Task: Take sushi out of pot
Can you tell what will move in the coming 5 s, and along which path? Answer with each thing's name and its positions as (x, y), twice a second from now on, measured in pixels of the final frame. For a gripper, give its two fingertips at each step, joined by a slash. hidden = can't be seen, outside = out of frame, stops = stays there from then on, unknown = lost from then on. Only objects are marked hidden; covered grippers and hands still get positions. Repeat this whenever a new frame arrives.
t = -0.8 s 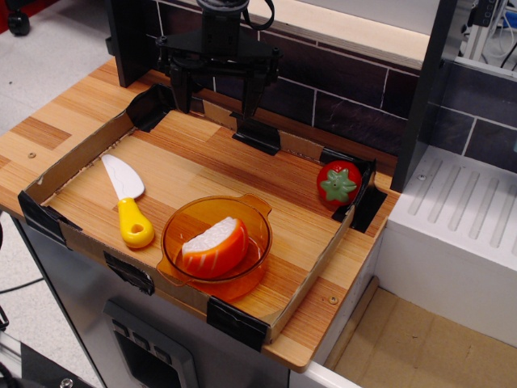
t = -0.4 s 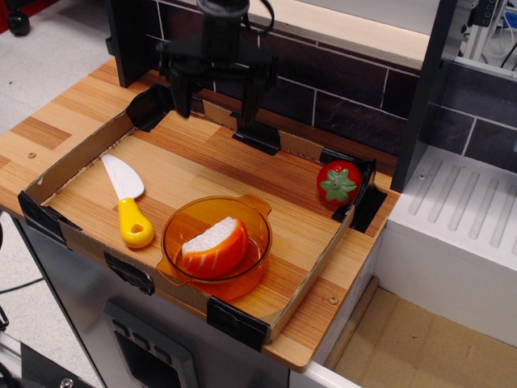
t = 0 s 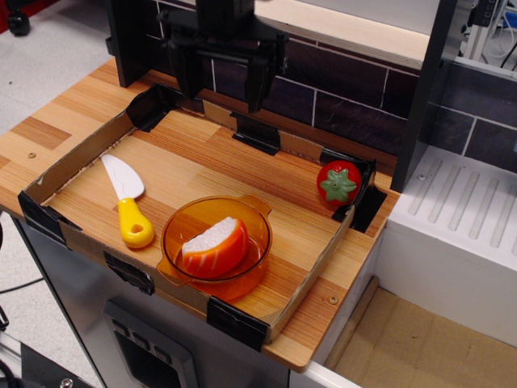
salmon sushi toy: (215, 248) (215, 248) (215, 248) (215, 248) (218, 250) (218, 250) (217, 248) (219, 170) (207, 153) (202, 155) (202, 151)
black robot gripper: (191, 98)/(254, 112) (187, 142)/(232, 173) (188, 181)/(222, 222) (196, 210)/(230, 252) (200, 234)/(233, 276) (201, 242)/(229, 278) (200, 241)/(224, 273) (196, 162)/(226, 190) (187, 152)/(218, 172) (185, 156)/(214, 173) (174, 158)/(210, 179)

